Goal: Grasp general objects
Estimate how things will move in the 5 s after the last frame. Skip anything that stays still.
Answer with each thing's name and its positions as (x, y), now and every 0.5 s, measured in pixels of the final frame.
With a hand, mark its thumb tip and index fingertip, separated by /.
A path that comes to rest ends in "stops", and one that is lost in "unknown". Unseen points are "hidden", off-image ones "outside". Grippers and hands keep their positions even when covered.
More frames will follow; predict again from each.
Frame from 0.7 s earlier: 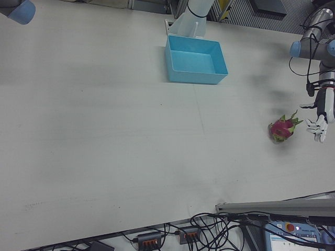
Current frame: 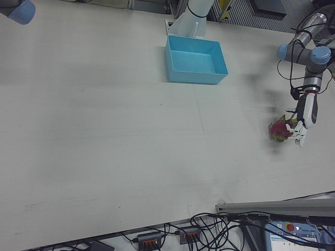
pink dragon fruit: (283, 129) (283, 129) (283, 129) (283, 129) (282, 129) (282, 129) (282, 128) (281, 127) (278, 122) (269, 108) (259, 95)
white five-fingered robot hand: (285, 110)/(296, 143) (283, 111)/(292, 143) (281, 111)/(288, 143) (280, 112)/(287, 144) (280, 113)/(287, 145) (279, 114)/(287, 146) (279, 117)/(284, 145) (280, 117)/(281, 141) (277, 114)/(277, 134) (267, 101)/(266, 122) (256, 87)/(256, 109)

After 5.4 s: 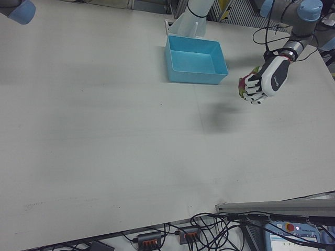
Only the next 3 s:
pink dragon fruit: (252, 85) (230, 65) (208, 44) (199, 47) (191, 52) (189, 56) (191, 59)
white five-fingered robot hand: (248, 77)/(248, 100) (225, 59)/(220, 74) (202, 41)/(191, 49) (197, 39)/(184, 46) (194, 39)/(178, 46) (195, 46)/(179, 54) (200, 60)/(185, 68)

